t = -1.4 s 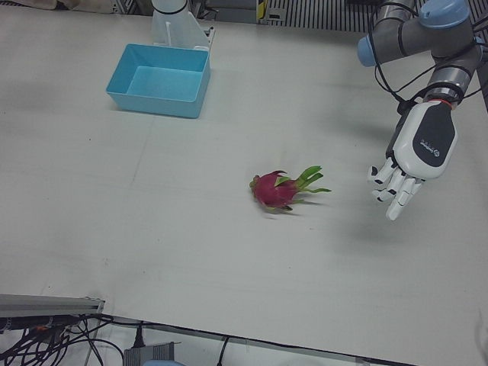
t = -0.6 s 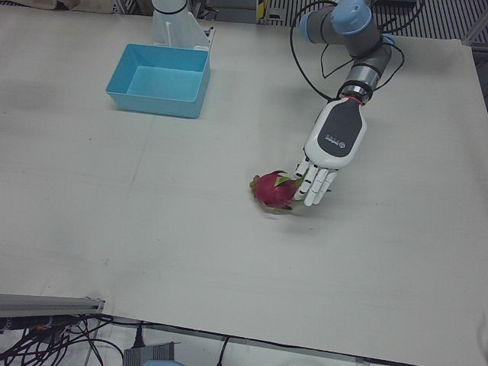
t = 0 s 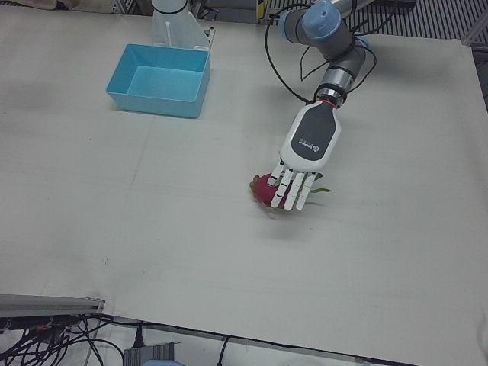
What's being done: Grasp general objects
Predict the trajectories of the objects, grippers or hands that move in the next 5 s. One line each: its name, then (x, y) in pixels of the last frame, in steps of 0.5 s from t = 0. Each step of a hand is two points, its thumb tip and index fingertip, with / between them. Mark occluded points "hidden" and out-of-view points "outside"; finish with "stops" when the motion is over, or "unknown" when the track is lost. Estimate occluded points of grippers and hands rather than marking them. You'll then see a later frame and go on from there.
pink dragon fruit with green leaves: (282, 189) (282, 189) (282, 189) (282, 189) (282, 189) (282, 189) (281, 188) (280, 186) (278, 183) (275, 179) (257, 166)
white five-fingered robot hand: (291, 161)/(270, 184) (282, 166)/(259, 194) (274, 171)/(249, 204) (268, 176)/(243, 210) (267, 179)/(245, 209) (267, 180)/(247, 208) (266, 180)/(249, 206) (266, 180)/(250, 203) (263, 176)/(247, 198) (260, 173)/(244, 194) (243, 160)/(225, 179)

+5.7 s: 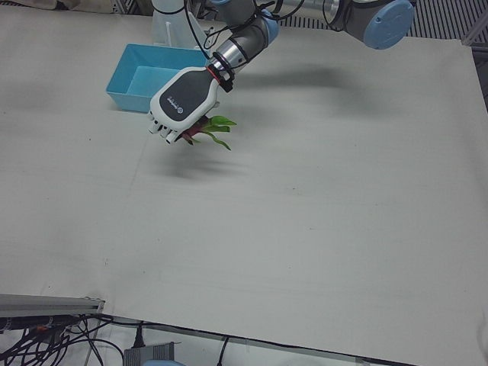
pink dragon fruit with green leaves: (189, 122) (175, 95) (162, 69) (150, 48) (148, 59) (146, 69) (147, 71) stops
white five-fingered robot hand: (175, 117)/(153, 130) (165, 88)/(139, 95) (154, 60)/(125, 61) (144, 37)/(114, 31) (140, 36)/(114, 27) (136, 37)/(114, 25) (153, 78)/(131, 72) (170, 119)/(147, 120) (187, 159)/(164, 167) (237, 176)/(213, 191) (287, 193)/(263, 213)

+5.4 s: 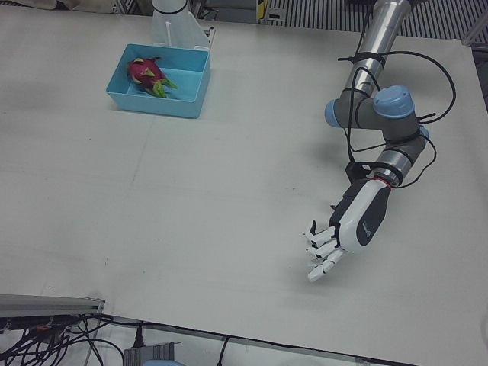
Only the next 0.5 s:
white five-fingered robot hand: (332, 207)/(307, 233) (352, 200)/(335, 225)

